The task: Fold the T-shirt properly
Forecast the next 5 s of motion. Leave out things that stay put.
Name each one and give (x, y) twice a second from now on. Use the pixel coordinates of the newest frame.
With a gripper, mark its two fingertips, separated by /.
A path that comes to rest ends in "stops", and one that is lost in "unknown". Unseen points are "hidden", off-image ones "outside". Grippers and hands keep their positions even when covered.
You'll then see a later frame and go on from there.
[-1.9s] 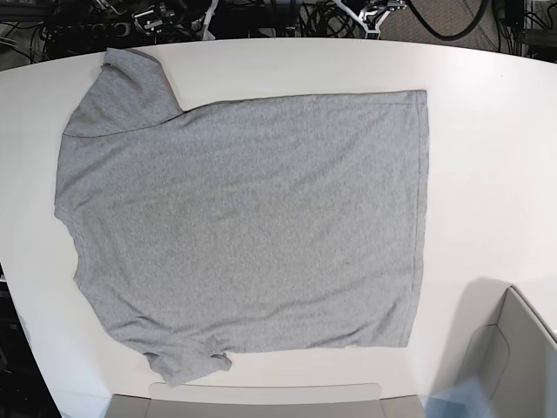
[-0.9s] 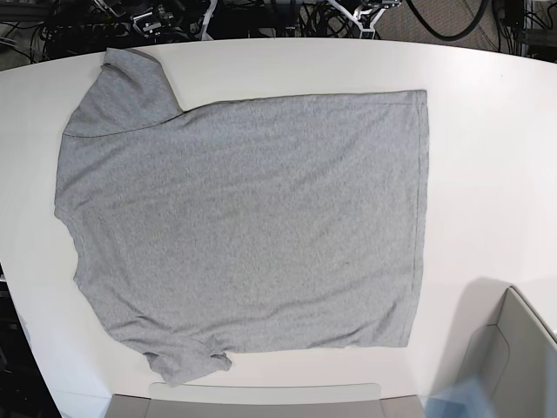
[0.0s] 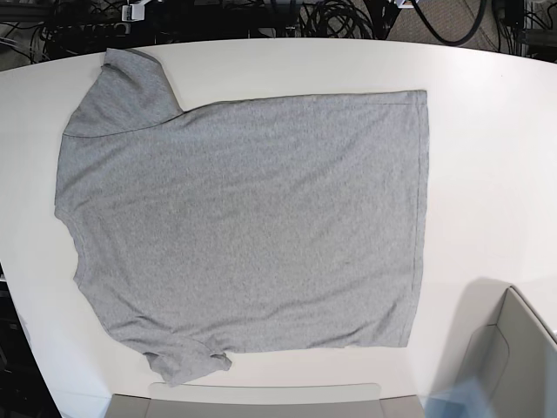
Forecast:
robot's left gripper: (379, 19)/(379, 19) (377, 12)/(377, 12) (413, 30)/(413, 30) (392, 61)/(392, 61) (387, 66)/(387, 66) (387, 69)/(387, 69) (387, 69)/(387, 69) (375, 77)/(375, 77) (409, 90)/(409, 90) (414, 86)/(414, 86) (406, 96)/(406, 96)
robot's right gripper: (176, 25)/(176, 25) (166, 5)/(166, 5) (142, 10)/(142, 10) (78, 52)/(75, 50) (105, 84)/(99, 80) (103, 78)/(98, 74) (121, 80)/(117, 76) (127, 74)/(122, 71) stops

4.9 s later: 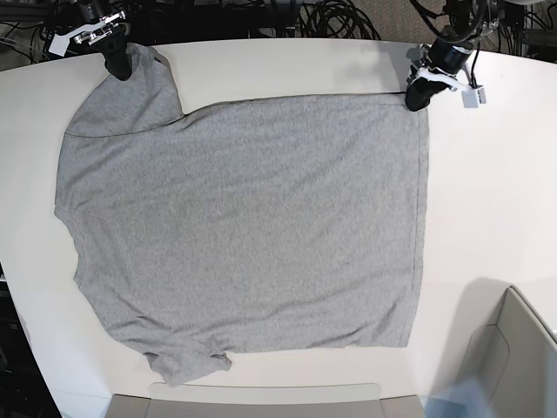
robot's left gripper: (406, 96)/(406, 96) (400, 96)/(400, 96) (399, 98)/(399, 98) (420, 91)/(420, 91) (425, 91)/(425, 91) (420, 100)/(420, 100) (420, 101)/(420, 101) (420, 100)/(420, 100) (420, 116)/(420, 116) stops
robot's right gripper: (127, 74)/(122, 70) (129, 72)/(124, 70) (134, 68)/(134, 68) (106, 77)/(106, 77) (115, 79)/(114, 79) stops

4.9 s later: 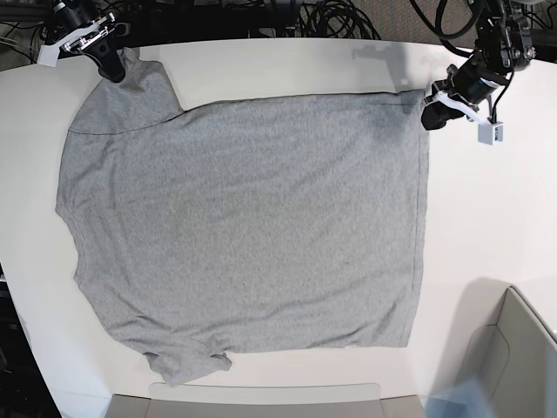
gray T-shirt: (241, 221) (241, 221) (241, 221) (241, 221) (241, 221) (241, 221) (241, 221) (247, 216) (269, 199) (271, 218) (270, 226)
robot's left gripper: (420, 116)/(420, 116) (420, 116)/(420, 116) (417, 123)/(417, 123) (431, 140)/(431, 140) (429, 103)/(429, 103) (391, 101)/(391, 101) (385, 106)/(385, 106) (385, 101)/(385, 101) (414, 79)/(414, 79) (435, 125)/(435, 125) (434, 143)/(434, 143)
robot's right gripper: (118, 81)/(117, 81) (118, 81)/(117, 81) (118, 81)/(117, 81) (117, 81)/(117, 81) (117, 81)/(117, 81) (117, 81)/(117, 81) (116, 90)/(116, 90) (117, 90)/(116, 89) (116, 104)/(116, 104) (120, 147)/(120, 147) (107, 211)/(106, 211)

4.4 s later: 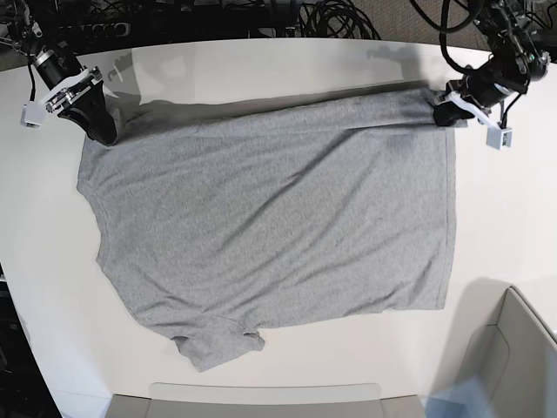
gray T-shirt: (271, 216) (270, 224) (270, 233) (270, 241) (270, 242) (272, 242) (272, 242) (272, 242) (273, 242) (275, 238) (278, 222)
robot's left gripper: (436, 115)/(436, 115) (434, 142)/(434, 142) (438, 172)/(438, 172) (442, 195)/(442, 195) (427, 197)/(427, 197) (434, 199)/(434, 199) (436, 200)/(436, 200) (447, 216)/(447, 216) (420, 179)/(420, 179) (428, 147)/(428, 147) (433, 94)/(433, 94)
robot's right gripper: (108, 142)/(108, 143) (112, 197)/(111, 197) (107, 221)/(106, 221) (113, 238)/(112, 239) (112, 247)/(111, 247) (119, 248)/(103, 251) (118, 252)/(102, 254) (153, 231)/(136, 235) (167, 199)/(151, 204) (144, 189)/(129, 195) (157, 146)/(142, 156)

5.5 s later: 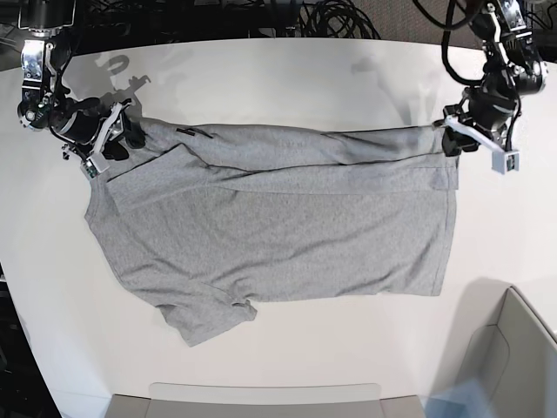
gray T-shirt: (266, 215) (266, 215) (266, 215) (268, 213) (269, 211) (272, 199) (274, 168) (273, 162) (272, 162) (269, 162) (267, 162)
robot's left gripper: (448, 142)/(448, 142) (467, 161)/(467, 161) (468, 160)/(468, 160) (442, 176)/(442, 176) (414, 149)/(414, 149) (419, 90)/(419, 90) (440, 63)/(440, 63) (463, 140)/(463, 140) (448, 195)/(448, 195) (446, 199)/(446, 199) (447, 233)/(447, 233)
robot's right gripper: (135, 145)/(120, 153) (140, 148)/(125, 157) (140, 149)/(125, 157) (140, 153)/(124, 161) (147, 161)/(132, 169) (134, 144)/(119, 152) (121, 114)/(105, 123) (118, 197)/(99, 206) (154, 227)/(137, 234) (127, 191)/(110, 200) (126, 224)/(108, 232)

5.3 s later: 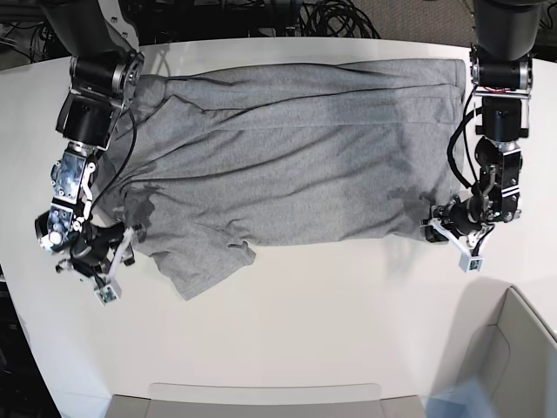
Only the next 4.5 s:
gray T-shirt: (267, 162) (267, 162) (267, 162) (267, 163) (265, 165) (265, 166) (264, 165) (263, 155) (262, 143) (265, 133)
robot's left gripper: (430, 221)/(430, 221) (431, 213)/(431, 213) (422, 205)/(422, 205) (415, 198)/(415, 198) (428, 207)/(428, 207) (445, 222)/(445, 222) (446, 211)/(446, 211) (457, 190)/(457, 190) (451, 165)/(451, 165) (463, 149)/(463, 149)
robot's right gripper: (128, 260)/(110, 267) (180, 265)/(165, 270) (179, 261)/(167, 266) (179, 266)/(179, 266) (174, 284)/(173, 284) (187, 307)/(186, 307) (177, 287)/(176, 287) (152, 272)/(151, 272) (121, 250)/(120, 251) (115, 209)/(114, 210)

